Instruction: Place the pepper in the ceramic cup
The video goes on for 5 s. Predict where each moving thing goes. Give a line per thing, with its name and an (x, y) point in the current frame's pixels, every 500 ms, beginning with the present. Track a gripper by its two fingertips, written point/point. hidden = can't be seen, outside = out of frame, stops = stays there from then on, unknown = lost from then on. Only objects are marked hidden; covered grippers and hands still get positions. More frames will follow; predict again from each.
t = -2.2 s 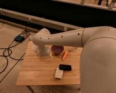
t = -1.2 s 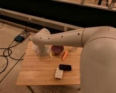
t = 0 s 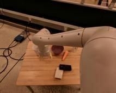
robot's right gripper: (41, 62)/(52, 61) (41, 62)/(52, 61) (42, 61)/(53, 60) (48, 56)/(58, 56) (54, 54)/(64, 55) (58, 54)/(67, 55) (61, 53)/(70, 55) (63, 53)/(72, 55) (64, 54)/(72, 55) (64, 53)/(71, 55) (63, 53)/(70, 55)

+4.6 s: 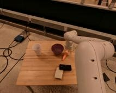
orange carrot-shaped pepper: (65, 55) (65, 55) (65, 55) (65, 55) (65, 55) (65, 55) (65, 51) (61, 47) (55, 43) (50, 42) (45, 42)
robot's right gripper: (64, 53)/(71, 55) (63, 53)/(70, 54) (62, 53)/(69, 54) (62, 54)/(69, 55) (64, 54)/(67, 54) (65, 53)/(66, 53) (65, 49)/(65, 49) (61, 44)/(62, 44) (54, 39)/(55, 39) (48, 39)/(49, 39) (43, 39)/(44, 39)

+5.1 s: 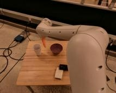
orange carrot-shaped pepper: (44, 42) (40, 42) (38, 42) (37, 43) (37, 45) (37, 46) (37, 47) (37, 48) (37, 49) (37, 50) (37, 50)
robot's right gripper: (42, 39)/(43, 39) (38, 39)/(38, 39) (35, 40)/(36, 40) (34, 41)/(35, 40) (33, 42)/(36, 41) (32, 44)/(38, 41) (32, 44)/(38, 41) (32, 45)/(38, 42) (31, 46)/(39, 42) (30, 46)/(40, 41) (30, 46)/(40, 41)

